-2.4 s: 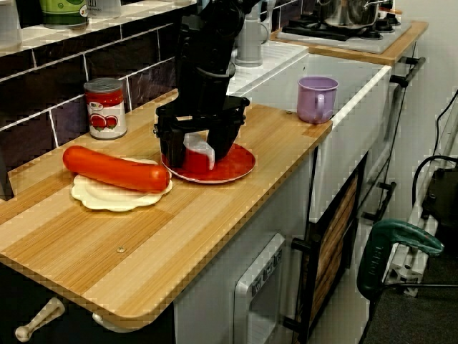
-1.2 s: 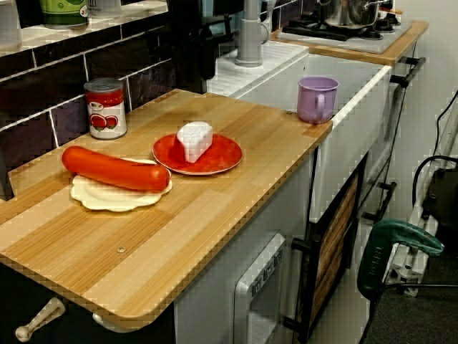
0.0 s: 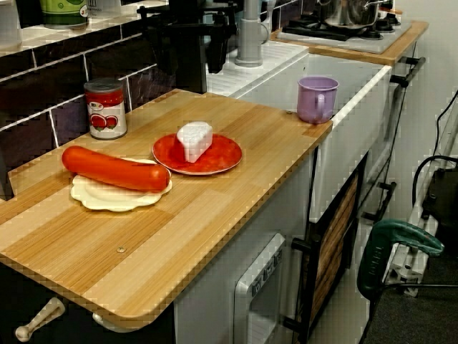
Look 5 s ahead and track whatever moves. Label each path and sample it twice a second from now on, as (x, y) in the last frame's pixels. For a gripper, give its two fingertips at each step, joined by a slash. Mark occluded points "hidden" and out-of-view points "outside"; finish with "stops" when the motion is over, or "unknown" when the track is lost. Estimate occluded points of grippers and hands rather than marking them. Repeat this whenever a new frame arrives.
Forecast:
red and white toy steak: (193, 142) (195, 141) (196, 140) (197, 139) (196, 139) (196, 139) (196, 139) (197, 139) (199, 139) (200, 139) (207, 107)
black robot gripper: (169, 74)/(214, 72) (175, 96)/(219, 95) (180, 118)/(224, 117) (180, 129)/(223, 127) (168, 110)/(212, 107) (170, 119)/(214, 117) (172, 128)/(217, 127) (174, 136)/(219, 135) (177, 143)/(219, 142) (180, 150)/(220, 148) (189, 121)/(225, 119)

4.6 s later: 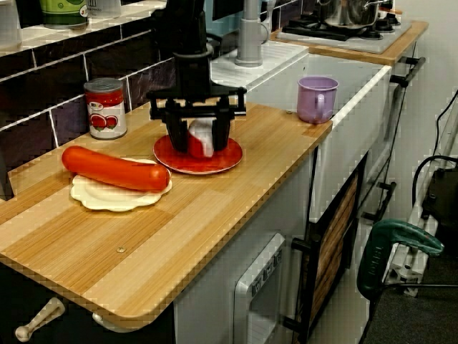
red and white toy steak: (200, 139) (209, 99) (215, 78) (216, 85) (219, 87) (223, 92) (226, 101) (229, 107) stops
black robot gripper: (181, 151)/(220, 150) (190, 113)/(226, 111) (197, 92)/(230, 90) (200, 95)/(231, 94) (203, 96)/(234, 96) (202, 93)/(238, 92) (199, 88)/(240, 84) (199, 83)/(245, 78) (215, 81)/(261, 77) (230, 79)/(277, 77) (255, 67)/(300, 62)

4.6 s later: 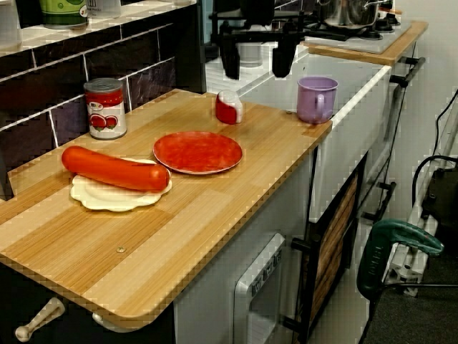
black robot gripper: (233, 79)/(280, 77) (260, 65)/(305, 59) (273, 53)/(317, 46) (270, 52)/(313, 44) (269, 54)/(312, 46) (268, 57)/(311, 48) (278, 64)/(317, 56) (289, 71)/(324, 65) (301, 79)/(332, 74) (300, 83)/(329, 79) (291, 85)/(320, 81)

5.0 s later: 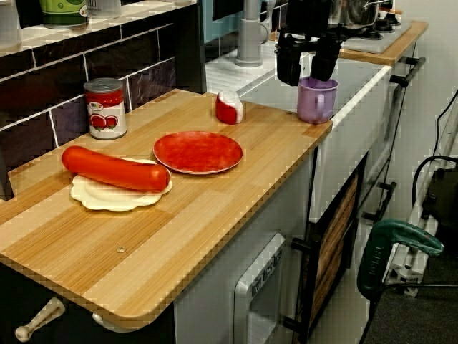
purple mug: (317, 100) (317, 100) (316, 100) (313, 102) (297, 100) (278, 97) (268, 96) (269, 98) stops
black robot gripper: (291, 85)/(320, 81) (294, 93)/(316, 89) (297, 100)/(312, 97) (297, 104)/(308, 100) (282, 101)/(292, 98) (264, 98)/(274, 94) (250, 98)/(265, 94) (245, 103)/(271, 96) (246, 103)/(277, 94) (249, 102)/(282, 90) (242, 120)/(282, 112)

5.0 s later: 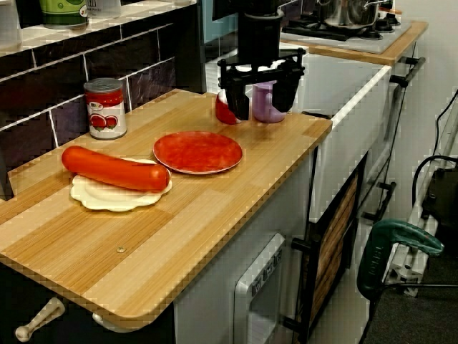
black robot gripper: (242, 120)/(282, 112) (247, 119)/(278, 115) (251, 119)/(274, 118) (256, 117)/(272, 117) (259, 115)/(273, 115) (263, 112)/(273, 112) (262, 109)/(276, 107) (253, 104)/(281, 100) (245, 100)/(287, 93) (239, 90)/(281, 85) (233, 80)/(276, 76)

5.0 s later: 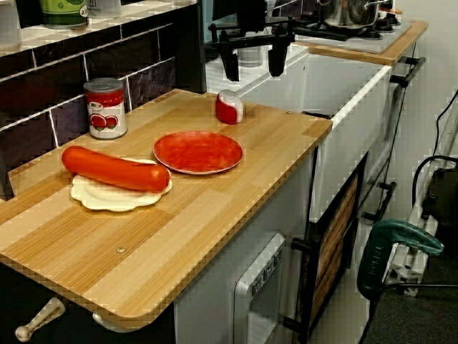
red and white toy steak: (229, 107) (229, 107) (229, 107) (229, 108) (231, 109) (232, 109) (235, 106) (234, 111) (228, 123) (223, 135) (220, 142)
black robot gripper: (233, 80)/(276, 76) (224, 86)/(265, 82) (219, 95)/(258, 91) (218, 107)/(256, 103) (219, 111)/(253, 106) (220, 114)/(250, 109) (222, 112)/(254, 106) (219, 117)/(253, 111) (213, 129)/(248, 123) (206, 140)/(242, 134) (202, 147)/(239, 141)

